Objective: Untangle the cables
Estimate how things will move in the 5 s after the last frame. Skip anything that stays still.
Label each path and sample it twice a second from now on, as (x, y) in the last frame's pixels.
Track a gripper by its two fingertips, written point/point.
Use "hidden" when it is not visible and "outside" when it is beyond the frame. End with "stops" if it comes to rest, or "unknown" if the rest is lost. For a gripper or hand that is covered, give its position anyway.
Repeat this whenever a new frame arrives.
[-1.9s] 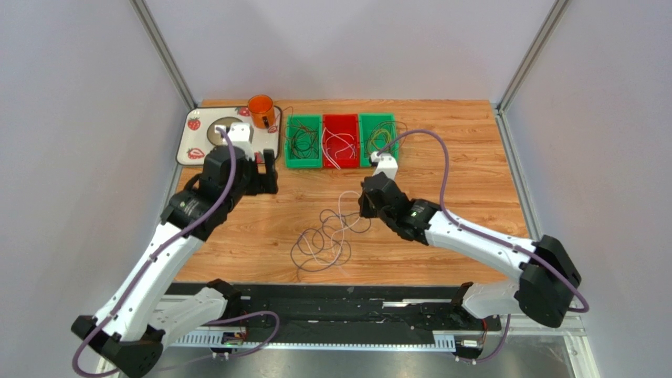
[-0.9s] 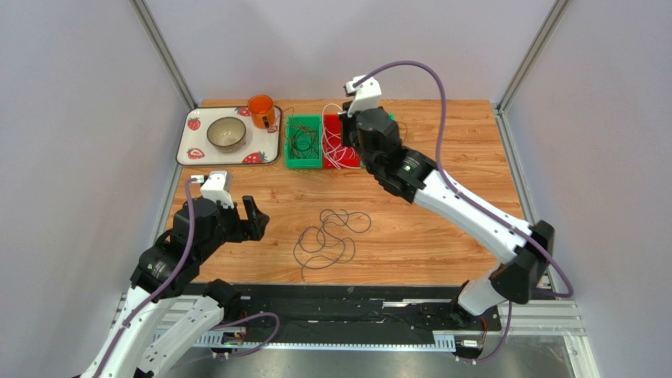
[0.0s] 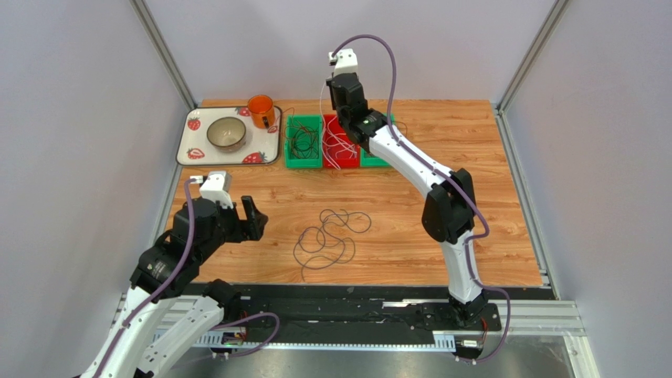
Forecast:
robot's right gripper: (345, 87)/(345, 87) (350, 104)/(350, 104) (376, 112)/(376, 112) (354, 119)/(354, 119) (345, 134)/(355, 133) (348, 129)/(363, 127) (353, 143)/(369, 141) (345, 220)/(358, 215) (349, 245)/(359, 238) (346, 244)/(354, 238) (348, 236)/(349, 235)

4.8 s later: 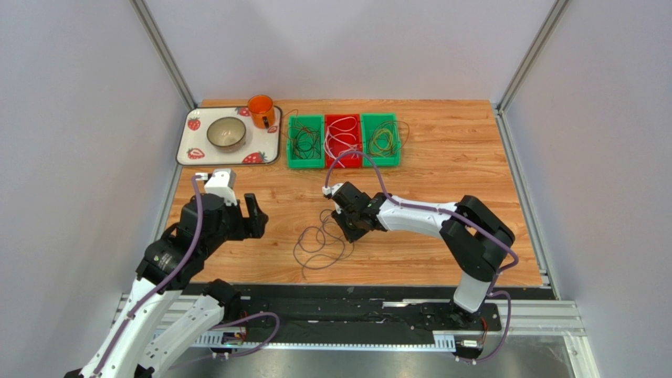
dark blue cable: (328, 236) (327, 236) (327, 236) (327, 236) (327, 236) (328, 236) (329, 236) (329, 236) (326, 235) (315, 218) (274, 234)
thin brown cable: (324, 248) (332, 246) (337, 248) (339, 249) (339, 249) (340, 249) (349, 249) (360, 248) (366, 246) (389, 233) (437, 203)
robot's left gripper: (239, 217)/(267, 216) (241, 217)/(267, 217) (241, 217)/(267, 217) (241, 217)/(268, 217) (241, 217)/(267, 217) (241, 217)/(268, 218) (280, 229)/(303, 231) (291, 239)/(304, 239) (304, 233)/(304, 233) (254, 177)/(254, 177) (195, 188)/(195, 188)
robot's right gripper: (347, 238)/(351, 236) (354, 236)/(354, 236) (349, 225)/(376, 211) (343, 231)/(366, 220) (335, 232)/(355, 229) (342, 242)/(356, 241) (354, 236)/(354, 236) (365, 230)/(365, 230) (370, 229)/(370, 229) (397, 214)/(397, 214) (452, 189)/(452, 189)

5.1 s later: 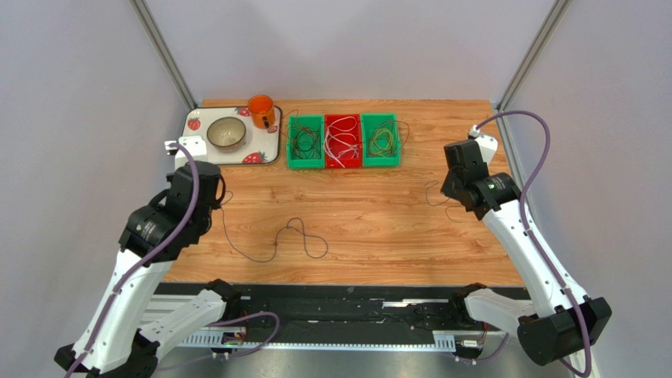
thin brown cable: (442, 200) (419, 180) (396, 140) (393, 137) (392, 139) (389, 140) (387, 140) (386, 139) (383, 138) (383, 139) (389, 137)
robot's left gripper: (199, 189)/(199, 189) (246, 216)/(246, 216) (254, 215)/(254, 215) (252, 213)/(252, 213) stops
robot's right gripper: (453, 188)/(453, 188) (430, 162)/(430, 162) (404, 112)/(404, 112) (403, 109)/(403, 109) (406, 123)/(406, 123) (400, 107)/(400, 107) (397, 102)/(397, 102) (395, 109)/(395, 109) (384, 101)/(384, 101) (381, 111)/(381, 111) (425, 115)/(425, 115)

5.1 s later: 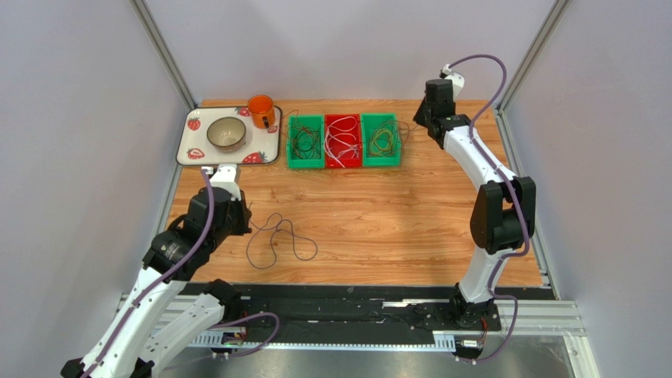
robot's right gripper: (423, 115)/(423, 115) (409, 117)/(409, 117) (379, 121)/(379, 121) (374, 134)/(376, 135) (366, 114)/(387, 118) (388, 134)/(394, 135) (398, 148)/(405, 150) (397, 136)/(401, 137) (390, 131)/(390, 131) (377, 134)/(381, 135) (391, 118)/(403, 120)

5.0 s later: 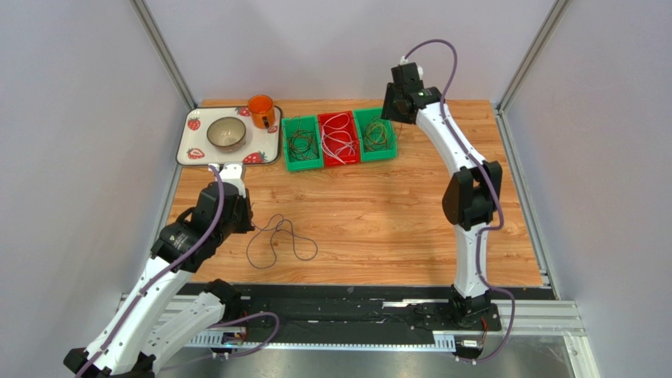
dark blue cable: (277, 239) (280, 239) (282, 242) (282, 242) (282, 242) (283, 240) (290, 226) (294, 217) stops
robot's left gripper: (251, 213)/(251, 213) (269, 202)/(269, 202) (275, 219)/(303, 222) (261, 219)/(288, 220) (259, 225)/(285, 228) (261, 229)/(285, 234) (272, 212)/(293, 214) (280, 206)/(299, 205) (286, 193)/(307, 196) (288, 199)/(308, 204) (279, 200)/(302, 203)
robot's right gripper: (388, 117)/(400, 119) (398, 182)/(409, 185) (382, 200)/(392, 202) (375, 200)/(385, 202) (375, 200)/(385, 202) (374, 200)/(385, 202) (374, 200)/(385, 202) (374, 202)/(385, 204) (373, 203)/(383, 205) (369, 204)/(380, 205) (366, 206)/(376, 207)

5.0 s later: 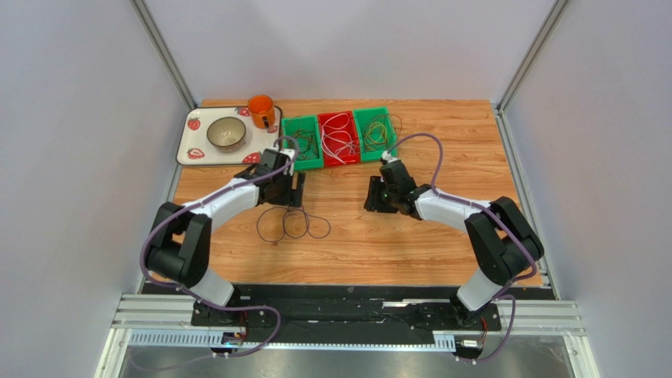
dark blue cable: (293, 220) (293, 221) (292, 223) (294, 218) (300, 205) (312, 206) (310, 210) (303, 167) (301, 132) (300, 125) (301, 133)
robot's left gripper: (277, 200)/(300, 203) (275, 203)/(297, 207) (273, 208)/(295, 214) (280, 203)/(301, 211) (294, 193)/(305, 195) (307, 199)/(307, 199) (301, 206)/(301, 206) (296, 151)/(296, 151) (280, 97)/(280, 97) (279, 103)/(279, 103) (292, 114)/(292, 114)

